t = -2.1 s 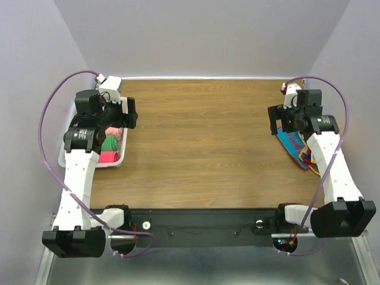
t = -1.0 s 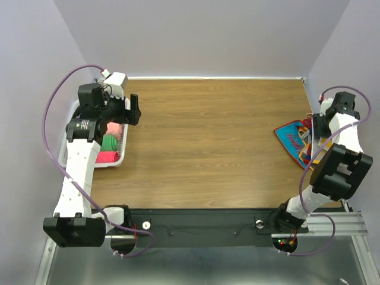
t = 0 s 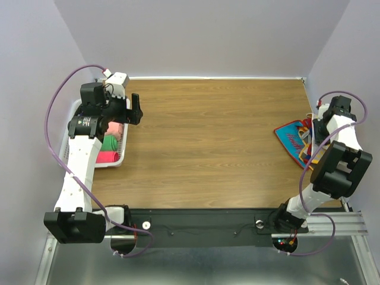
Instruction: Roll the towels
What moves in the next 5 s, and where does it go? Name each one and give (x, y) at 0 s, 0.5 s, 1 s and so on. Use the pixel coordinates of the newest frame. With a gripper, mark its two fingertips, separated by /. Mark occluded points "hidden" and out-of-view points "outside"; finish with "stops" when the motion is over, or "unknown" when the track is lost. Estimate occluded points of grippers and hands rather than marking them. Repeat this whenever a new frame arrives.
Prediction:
yellow and grey patterned towel: (325, 140) (327, 136) (343, 111) (331, 85) (286, 98) (228, 135) (220, 137) (223, 136) (224, 135) (226, 134) (227, 134)
robot's left gripper: (123, 109)/(143, 113) (123, 109)/(143, 113) (122, 108)/(142, 112) (122, 98)/(142, 102) (122, 87)/(142, 91) (130, 97)/(148, 106) (190, 156)/(192, 169) (197, 177)/(197, 188) (201, 175)/(200, 183) (196, 169)/(196, 169) (194, 158)/(194, 158)
robot's right gripper: (322, 145)/(328, 145) (339, 127)/(339, 127) outside (374, 22)/(374, 22) (319, 13)/(319, 13) (246, 98)/(246, 98) (253, 96)/(253, 96) (255, 97)/(255, 97) stops

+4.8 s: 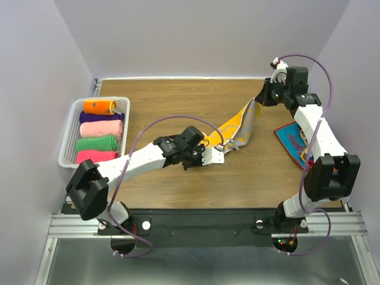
yellow and grey patterned towel: (227, 134) (227, 134) (227, 134) (227, 134) (227, 134) (227, 134) (228, 135) (232, 133) (238, 135) stops
robot's left gripper: (197, 163)/(197, 163) (195, 166)/(195, 166) (196, 165)/(197, 175) (193, 166)/(193, 175) (193, 171)/(193, 171) (193, 168)/(193, 177) (190, 168)/(190, 168) (172, 118)/(172, 118) (192, 159)/(192, 170) (211, 162)/(209, 173) (211, 163)/(209, 173)
robot's right gripper: (256, 98)/(256, 98) (258, 97)/(258, 97) (258, 99)/(258, 99) (258, 99)/(258, 99) (257, 101)/(257, 101) (258, 100)/(258, 100) (258, 101)/(258, 101) (272, 96)/(272, 96) (268, 112)/(268, 112) stops

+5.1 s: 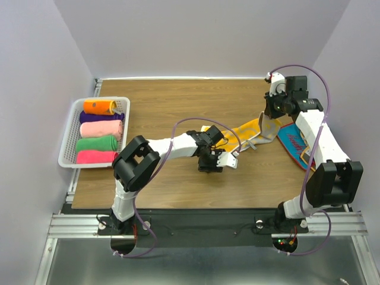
yellow and grey patterned towel: (239, 136) (240, 136) (241, 136) (238, 135) (223, 131) (217, 154) (211, 152) (208, 152) (208, 155) (209, 157) (209, 159)
robot's left gripper: (211, 163)/(209, 172) (207, 164)/(205, 173) (207, 165)/(207, 165) (200, 143)/(200, 143) (173, 127)/(173, 127) (163, 143)/(163, 143) (162, 133)/(162, 133) (165, 132)/(165, 132) (159, 147)/(159, 147) (158, 154)/(158, 154) (161, 165)/(161, 165)
robot's right gripper: (266, 112)/(266, 112) (265, 112)/(265, 112) (265, 112)/(265, 112) (266, 107)/(266, 107) (273, 103)/(273, 103) (273, 121)/(273, 121) (258, 125)/(258, 125) (257, 127)/(257, 127) (262, 135)/(262, 135) (265, 139)/(265, 139) (265, 154)/(265, 154)

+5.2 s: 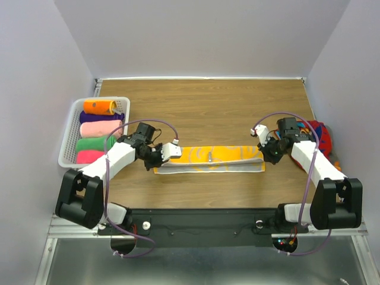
yellow and grey patterned towel: (210, 160) (210, 160) (210, 160) (210, 160) (210, 161) (210, 161) (209, 159) (206, 154) (189, 148) (185, 148) (185, 148)
robot's left gripper: (160, 166)/(160, 166) (160, 165)/(160, 165) (160, 166)/(160, 166) (160, 165)/(160, 165) (159, 164)/(160, 169) (161, 157)/(163, 166) (174, 158)/(178, 162) (185, 118)/(192, 123) (154, 93)/(164, 97) (153, 118)/(164, 130) (172, 180)/(170, 196)
robot's right gripper: (265, 159)/(265, 159) (265, 159)/(265, 159) (265, 163)/(265, 163) (266, 162)/(266, 162) (263, 173)/(267, 167) (260, 150)/(262, 146) (255, 163)/(256, 162) (235, 180)/(236, 179) (189, 188)/(191, 186) (196, 176)/(197, 173) (191, 160)/(193, 159)

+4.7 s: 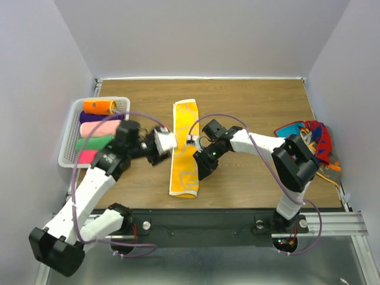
yellow and grey patterned towel: (185, 148) (185, 148) (185, 148) (185, 148) (185, 148) (186, 148) (187, 146) (188, 142) (189, 137) stops
robot's left gripper: (166, 140)/(171, 155) (177, 188)/(173, 202) (176, 176)/(175, 193) (176, 183)/(174, 195) (179, 189)/(175, 200) (179, 193)/(177, 199) (182, 195)/(182, 195) (191, 176)/(191, 176) (187, 150)/(187, 150) (186, 145)/(186, 145) (182, 130)/(183, 136)
robot's right gripper: (198, 178)/(200, 177) (191, 165)/(192, 164) (192, 197)/(193, 196) (192, 201)/(193, 200) (190, 168)/(193, 166) (199, 152)/(203, 151) (202, 149)/(206, 148) (208, 141)/(216, 139) (211, 142)/(219, 139) (212, 144)/(220, 140) (215, 145)/(221, 142)

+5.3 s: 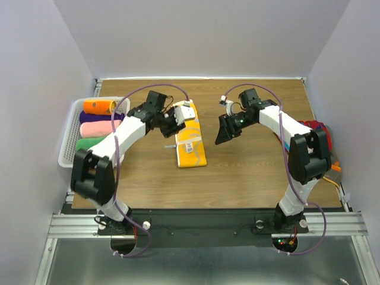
yellow and grey patterned towel: (190, 135) (188, 133) (189, 135) (191, 138) (193, 139) (194, 138) (194, 138) (197, 141) (200, 144) stops
robot's left gripper: (176, 125)/(179, 133) (188, 160)/(189, 174) (188, 156)/(190, 171) (190, 163)/(190, 177) (187, 165)/(186, 178) (189, 162)/(187, 176) (193, 160)/(192, 167) (198, 171)/(198, 172) stops
robot's right gripper: (215, 143)/(220, 141) (194, 146)/(199, 144) (185, 129)/(191, 127) (191, 140)/(198, 138) (190, 137)/(200, 133) (194, 123)/(204, 120) (214, 101)/(225, 96) (230, 113)/(242, 107) (244, 147)/(253, 132) (218, 170)/(223, 153) (207, 175)/(210, 159)

